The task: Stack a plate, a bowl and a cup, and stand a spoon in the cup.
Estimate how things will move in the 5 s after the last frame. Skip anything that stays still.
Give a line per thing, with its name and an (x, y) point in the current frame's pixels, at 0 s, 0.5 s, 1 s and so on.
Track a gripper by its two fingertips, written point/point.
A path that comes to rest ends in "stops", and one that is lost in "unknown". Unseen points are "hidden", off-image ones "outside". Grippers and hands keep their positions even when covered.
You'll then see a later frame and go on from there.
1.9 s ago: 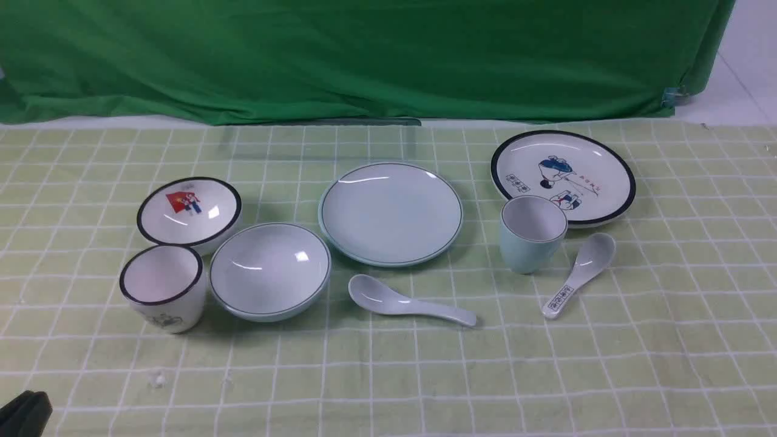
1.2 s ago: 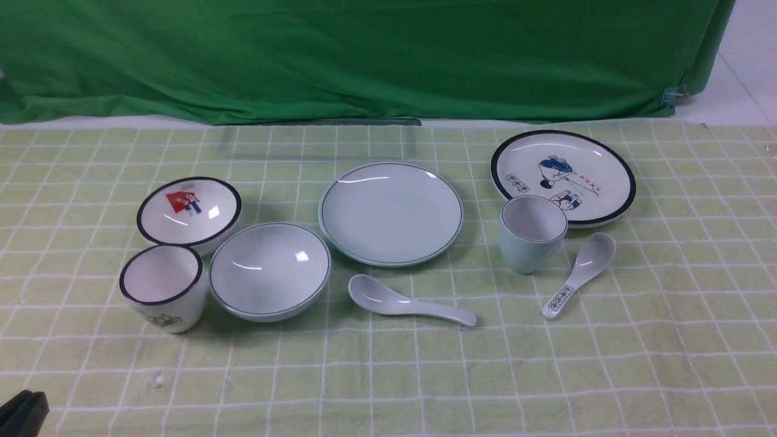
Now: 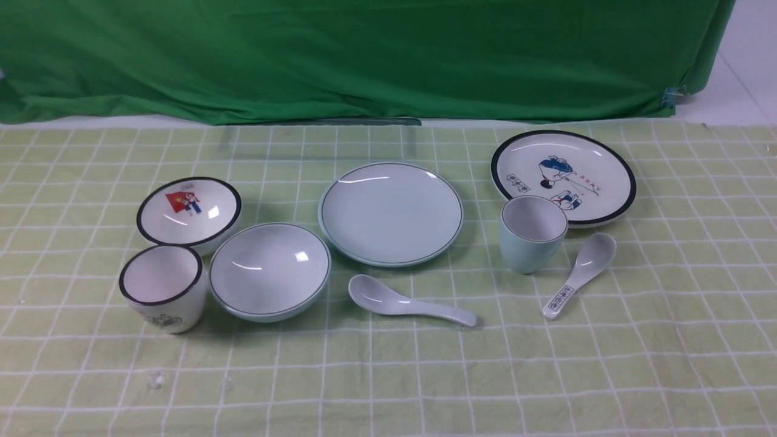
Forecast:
pale blue bowl: (270, 272) (270, 272) (270, 272) (272, 272) (274, 272) (308, 267) (352, 235) (396, 203) stops
pale blue cup: (534, 234) (534, 234) (534, 234) (534, 234) (534, 234) (534, 234) (534, 234) (534, 234) (534, 234) (493, 174) (416, 184)
plain pale blue spoon: (410, 303) (410, 303) (410, 303) (410, 303) (410, 303) (423, 306) (439, 307) (455, 308) stops
robot's left gripper: outside (40, 27)/(40, 27) (223, 186)/(245, 191) (252, 184)/(294, 208) (268, 211)/(290, 235) (277, 223)/(278, 225) (346, 155)/(347, 156) (336, 164)/(350, 169) (236, 16)/(268, 25) (78, 237)/(81, 239) (102, 318)/(105, 319)
robot's right gripper: outside outside (648, 332)/(649, 331) (625, 353)/(626, 352) (623, 352)/(626, 349) (618, 345)/(622, 341) (612, 336)/(617, 332) (580, 288)/(606, 273) (559, 214)/(591, 204) (529, 182)/(535, 180) (417, 176)/(422, 174)

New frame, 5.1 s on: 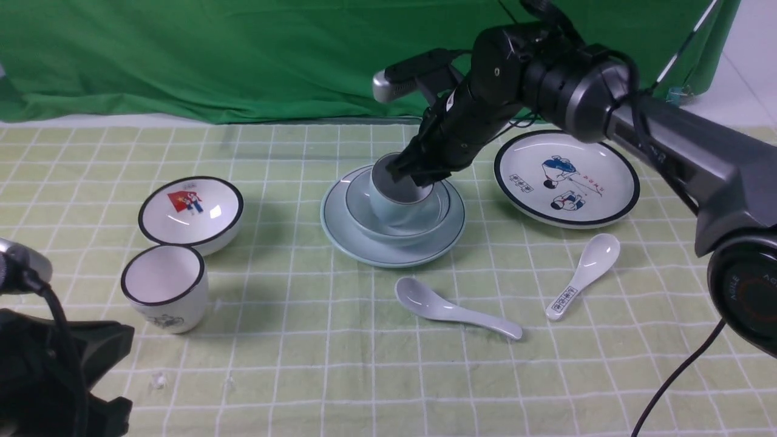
plain pale blue spoon: (455, 308) (455, 308) (453, 313) (449, 320) (448, 322) (447, 324) (446, 307) (444, 315) (436, 259) (402, 111) (392, 131)
robot's left gripper: (103, 315)/(106, 316) (108, 321)/(111, 322) (111, 326)/(114, 327) (113, 327)/(116, 328) (120, 327)/(123, 328) (125, 328)/(128, 329) (124, 322)/(127, 323) (125, 320)/(128, 321) stops
robot's right gripper: (416, 178)/(421, 176) (422, 167)/(446, 154) (448, 257)/(449, 257) (378, 305)/(379, 305) (458, 318)/(472, 308) (496, 343)/(497, 343) (484, 275)/(500, 270) (430, 284)/(464, 290) (423, 257)/(437, 255) (385, 60)/(400, 57) (379, 102)/(395, 97)

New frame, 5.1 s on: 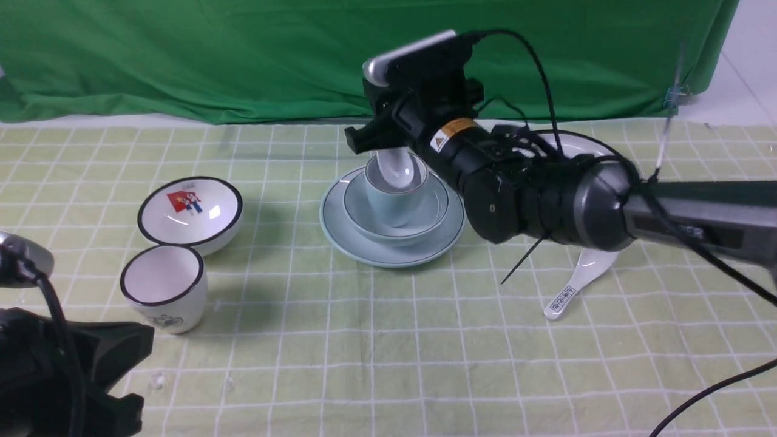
robot's left gripper: (124, 315)/(127, 316) (124, 310)/(126, 311) (124, 310)/(126, 311) (124, 310)/(126, 311) (118, 310)/(121, 311) (118, 310)/(120, 311) (118, 310)/(120, 311) outside (11, 405)/(15, 405) stops
robot's right gripper: (373, 77)/(395, 68) outside (674, 217)/(675, 216) (731, 342)/(732, 342) outside outside outside outside stops

